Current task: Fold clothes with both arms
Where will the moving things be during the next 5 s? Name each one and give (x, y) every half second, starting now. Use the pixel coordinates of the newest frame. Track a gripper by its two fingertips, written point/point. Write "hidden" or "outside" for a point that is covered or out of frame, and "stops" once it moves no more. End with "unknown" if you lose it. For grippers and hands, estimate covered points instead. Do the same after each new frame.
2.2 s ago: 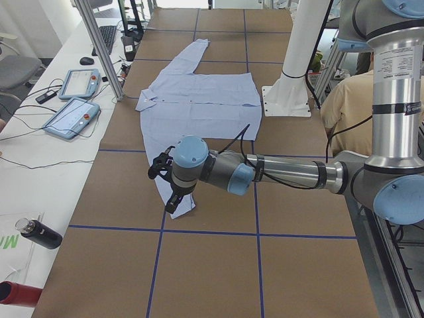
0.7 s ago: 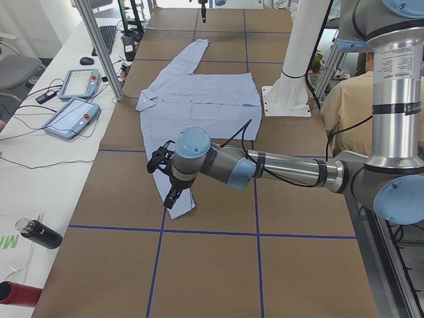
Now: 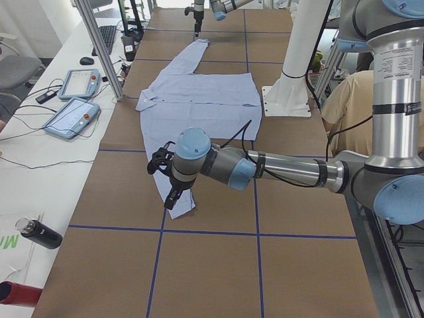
robot's left gripper: (171, 205)/(183, 185) (171, 205)/(183, 185) (171, 206)/(183, 186) (171, 206)/(183, 186) (171, 206)/(183, 186) (171, 206)/(183, 185) (171, 205)/(183, 184) (171, 204)/(183, 184) (170, 203)/(183, 183) (170, 198)/(183, 178) (170, 196)/(183, 176)
robot's right gripper: (197, 37)/(200, 33) (199, 39)/(201, 35) (200, 42)/(202, 38) (199, 43)/(201, 39) (198, 42)/(200, 38) (198, 42)/(199, 39) (198, 42)/(200, 39) (198, 41)/(199, 41) (194, 38)/(195, 38) (185, 43)/(185, 43) (174, 55)/(175, 55)

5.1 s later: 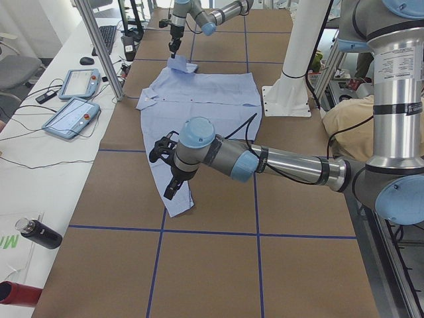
robot's left gripper: (170, 196)/(183, 176) (170, 195)/(183, 176) (169, 193)/(182, 174) (169, 192)/(182, 172) (168, 191)/(181, 172) (154, 202)/(167, 182) (150, 211)/(162, 192) (156, 207)/(165, 189) (159, 212)/(167, 194) (164, 213)/(170, 199) (168, 217)/(173, 205)
robot's right gripper: (173, 58)/(173, 58) (169, 73)/(170, 73) (171, 87)/(171, 86) (171, 95)/(171, 94) (169, 96)/(172, 93) (167, 93)/(174, 89) (169, 88)/(176, 85) stops

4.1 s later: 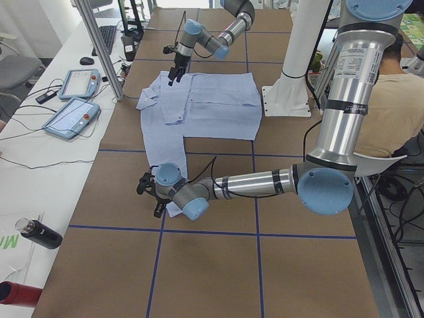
light blue shirt: (194, 118) (194, 118) (194, 118) (194, 118) (194, 118) (194, 118) (194, 117) (196, 114) (197, 110) (199, 107) (199, 106)
robot's left gripper: (160, 213)/(168, 196) (165, 214)/(171, 200) (168, 218)/(173, 206) (169, 218)/(174, 207) (171, 217)/(174, 208) (174, 212)/(174, 212) (179, 199)/(179, 199) (173, 156)/(173, 156) (170, 98)/(170, 98) (176, 71)/(176, 71) (174, 66)/(174, 66)
robot's right gripper: (170, 86)/(177, 83) (171, 86)/(178, 83) (172, 87)/(179, 84) (172, 87)/(179, 84) (172, 86)/(179, 83) (173, 86)/(180, 83) (175, 83)/(182, 81) (182, 67)/(188, 65) (184, 56)/(189, 53) (187, 37)/(189, 33) (189, 30)/(191, 26)

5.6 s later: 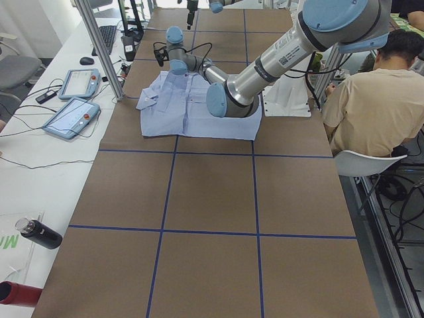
robot's left gripper: (174, 67)/(174, 67) (176, 67)/(174, 64) (177, 68)/(173, 58) (185, 76)/(181, 64) (186, 90)/(185, 78) (185, 95)/(184, 82) (186, 96)/(185, 83) (186, 96)/(185, 83) (186, 97)/(185, 84) (200, 113)/(198, 100) (224, 132)/(222, 121)
robot's right gripper: (189, 30)/(191, 26) (189, 31)/(192, 27) (189, 32)/(192, 29) (197, 45)/(203, 43) (222, 58)/(230, 56) (244, 69)/(252, 66) (247, 74)/(254, 71) (248, 75)/(253, 73) (249, 74)/(249, 74) (248, 72)/(248, 72) (247, 71)/(247, 71)

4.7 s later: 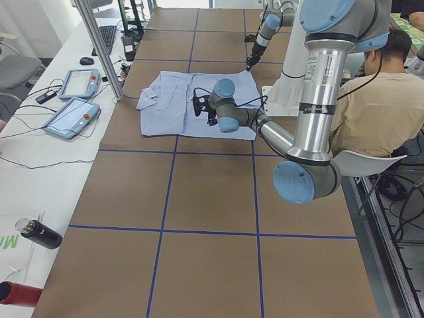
light blue shirt: (199, 105) (199, 105) (199, 105) (199, 105) (199, 105) (199, 105) (199, 104) (199, 104) (196, 103) (193, 103) (189, 103)
robot's left gripper: (209, 123)/(206, 110) (232, 136)/(230, 126) (246, 140)/(243, 131) (252, 140)/(249, 133) (254, 141)/(251, 134) (254, 142)/(251, 135) (253, 138)/(253, 138) (256, 127)/(256, 127) (250, 116)/(250, 115) (238, 109)/(238, 109) (232, 107)/(232, 107)
robot's right gripper: (248, 71)/(248, 71) (247, 71)/(247, 71) (248, 71)/(248, 71) (248, 71)/(248, 71) (248, 71)/(248, 71) (247, 71)/(248, 71) (247, 71)/(248, 71) (246, 67)/(246, 67) (239, 61)/(239, 61) (233, 56)/(233, 56) (230, 53)/(230, 53)

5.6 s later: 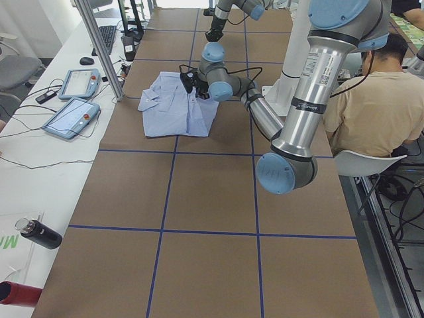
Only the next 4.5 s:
robot's left gripper: (196, 97)/(196, 96) (172, 100)/(172, 100) (165, 105)/(165, 105) (159, 110)/(159, 110) (152, 117)/(152, 117) (144, 126)/(143, 125) (142, 132)/(140, 124) (147, 129)/(146, 120) (153, 129)/(152, 119) (154, 128)/(153, 118)
robot's right gripper: (209, 48)/(209, 48) (187, 44)/(188, 44) (175, 48)/(175, 48) (169, 57)/(169, 57) (167, 61)/(167, 60) (163, 68)/(163, 68) (157, 69)/(163, 66) (166, 70)/(172, 68) (183, 74)/(184, 74) (188, 72)/(193, 70)

